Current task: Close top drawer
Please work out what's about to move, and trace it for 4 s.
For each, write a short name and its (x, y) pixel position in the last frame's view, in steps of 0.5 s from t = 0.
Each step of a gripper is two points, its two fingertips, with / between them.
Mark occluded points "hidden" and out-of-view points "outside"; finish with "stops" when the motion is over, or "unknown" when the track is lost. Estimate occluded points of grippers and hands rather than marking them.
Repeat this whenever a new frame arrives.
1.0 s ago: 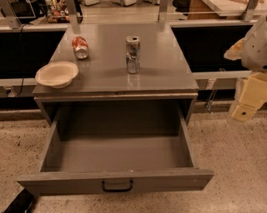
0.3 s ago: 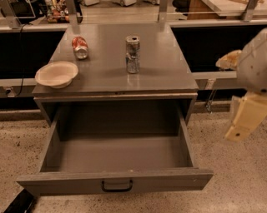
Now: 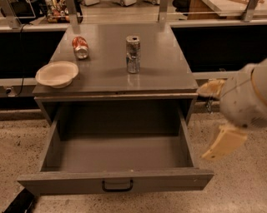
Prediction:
grey top drawer with black handle: (117, 149) (117, 149) (117, 149) (117, 149) (117, 149) (117, 149) (117, 147) (117, 132) (118, 120)
robot gripper with yellowish fingers: (198, 91)/(202, 157) (177, 158)/(177, 180) (180, 201)/(181, 206) (180, 204)/(181, 209) (168, 203)/(168, 208) (151, 195)/(152, 199) (141, 186)/(141, 189) (144, 167)/(144, 170) (149, 149)/(149, 152)

